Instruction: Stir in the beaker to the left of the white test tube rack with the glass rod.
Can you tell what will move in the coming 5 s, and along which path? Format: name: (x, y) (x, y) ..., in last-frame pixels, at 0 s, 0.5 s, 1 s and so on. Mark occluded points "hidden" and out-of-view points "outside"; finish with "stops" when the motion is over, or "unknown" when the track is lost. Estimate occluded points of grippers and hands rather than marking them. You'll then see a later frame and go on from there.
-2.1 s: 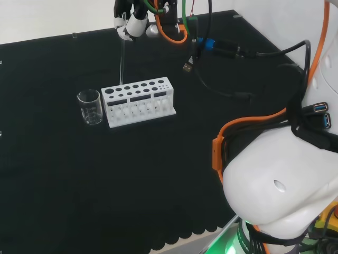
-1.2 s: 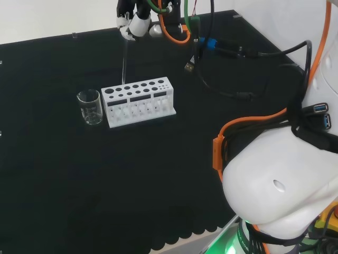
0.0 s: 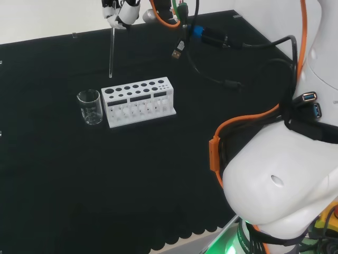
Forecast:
glass stirring rod: (112, 40) (98, 42) (86, 48) (81, 53) (86, 57) (91, 60) (94, 66) (95, 74) (92, 78) (89, 81) (93, 74)
robot's hand: (119, 18) (103, 20) (90, 26) (83, 32) (88, 35) (94, 36) (98, 42) (99, 54) (93, 62) (92, 61) (98, 53)

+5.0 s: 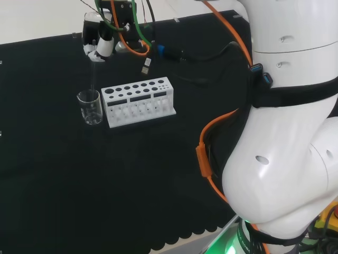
glass stirring rod: (93, 74) (98, 77) (92, 81) (86, 84) (87, 83) (94, 77) (99, 76) (97, 78) (93, 78) (90, 79) (89, 78)
robot's hand: (98, 53) (104, 56) (96, 60) (89, 64) (91, 65) (96, 53) (108, 55) (102, 58) (98, 58) (94, 58) (92, 57)

